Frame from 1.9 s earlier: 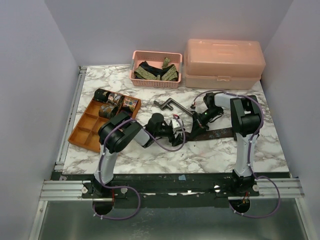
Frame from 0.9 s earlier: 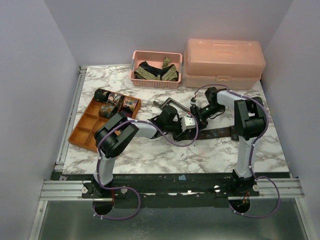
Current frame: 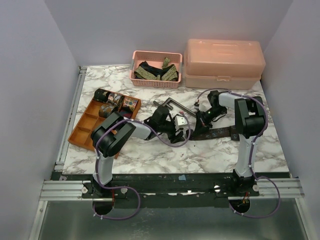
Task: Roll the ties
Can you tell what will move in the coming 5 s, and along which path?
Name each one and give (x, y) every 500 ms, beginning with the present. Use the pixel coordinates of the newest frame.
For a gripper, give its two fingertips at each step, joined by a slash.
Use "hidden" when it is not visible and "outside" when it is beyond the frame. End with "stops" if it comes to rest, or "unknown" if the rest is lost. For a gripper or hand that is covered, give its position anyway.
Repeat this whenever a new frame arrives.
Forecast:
robot's left gripper: (183, 130)/(185, 140) (191, 132)/(192, 136) (188, 134)/(189, 138) (188, 133)/(188, 138) (187, 130)/(188, 140) (181, 130)/(184, 140) (186, 129)/(189, 140) (186, 129)/(187, 135) (177, 127)/(180, 136) (183, 129)/(183, 134) (191, 128)/(192, 133)
robot's right gripper: (195, 135)/(195, 135) (196, 136)/(196, 136) (193, 129)/(197, 130) (187, 133)/(191, 136) (189, 136)/(189, 136) (190, 137)/(190, 137) (190, 131)/(190, 131) stops

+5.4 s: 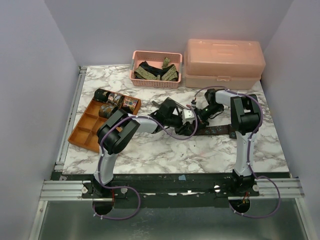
dark patterned tie: (221, 130) (222, 129) (222, 128) (223, 128) (223, 128) (223, 129) (222, 131) (222, 132) (224, 132) (226, 131) (229, 131)
robot's left gripper: (191, 127)/(192, 132) (189, 129)/(189, 133) (188, 128)/(189, 131) (188, 128)/(189, 131) (183, 125)/(184, 136) (186, 127)/(187, 139) (187, 126)/(189, 139) (188, 132)/(189, 136) stops
robot's right gripper: (191, 133)/(191, 133) (191, 133)/(191, 133) (193, 123)/(195, 124) (190, 126)/(193, 127) (193, 128)/(193, 128) (193, 130)/(194, 130) (189, 133)/(190, 133) (189, 133)/(190, 134) (213, 130)/(215, 130) (250, 118)/(253, 117) (237, 117)/(243, 116)

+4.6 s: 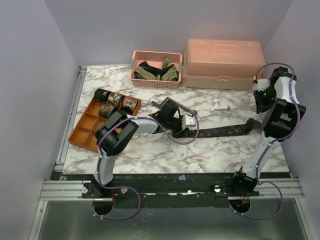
robot's left gripper: (186, 132)/(187, 136) (186, 132)/(187, 136) (186, 132)/(186, 136) (185, 132)/(186, 136) (185, 132)/(186, 136) (185, 132)/(186, 136) (185, 132)/(186, 136) (185, 132)/(186, 136) (185, 130)/(186, 138) (179, 127)/(182, 139) (188, 131)/(189, 135)
robot's right gripper: (257, 113)/(261, 112) (226, 118)/(231, 118) (190, 131)/(194, 133) (198, 133)/(200, 133) (203, 141)/(204, 141) (201, 133)/(202, 133) (191, 131)/(194, 131) (187, 132)/(190, 134) (188, 134)/(188, 134) stops

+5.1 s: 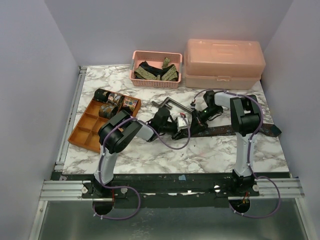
robot's right gripper: (189, 134)/(190, 134) (190, 129)/(194, 131) (186, 130)/(186, 130) (189, 132)/(189, 132) (193, 132)/(193, 132) (193, 130)/(195, 131) (191, 130)/(196, 132) (197, 130)/(201, 131) (210, 129)/(211, 129) (202, 129)/(205, 129) (201, 129)/(207, 126)

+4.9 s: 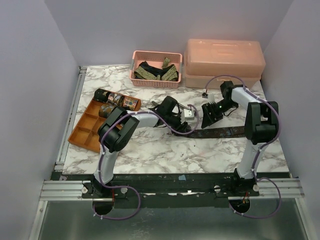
robot's right gripper: (202, 127)/(208, 125) (199, 133)/(202, 129) (201, 131)/(202, 129) (199, 127)/(200, 127) (193, 133)/(193, 133) (193, 135)/(193, 135) (195, 126)/(196, 126) (194, 137)/(195, 137) (192, 137)/(192, 137) (193, 138)/(193, 138) (200, 125)/(204, 125)

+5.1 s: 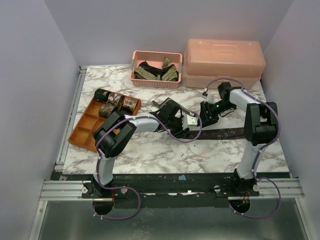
robot's left gripper: (184, 133)/(184, 137) (184, 133)/(184, 138) (184, 133)/(185, 138) (184, 133)/(185, 138) (184, 133)/(185, 138) (184, 133)/(185, 137) (184, 129)/(186, 140) (178, 130)/(182, 145) (183, 122)/(188, 137) (188, 129)/(190, 137) (189, 132)/(190, 137)
robot's right gripper: (196, 126)/(201, 127) (186, 131)/(191, 134) (194, 123)/(202, 121) (192, 127)/(201, 128) (189, 131)/(192, 134) (187, 132)/(188, 133) (190, 134)/(190, 134) (191, 134)/(191, 134) (192, 135)/(192, 135) (192, 135)/(192, 135) (194, 136)/(196, 136)

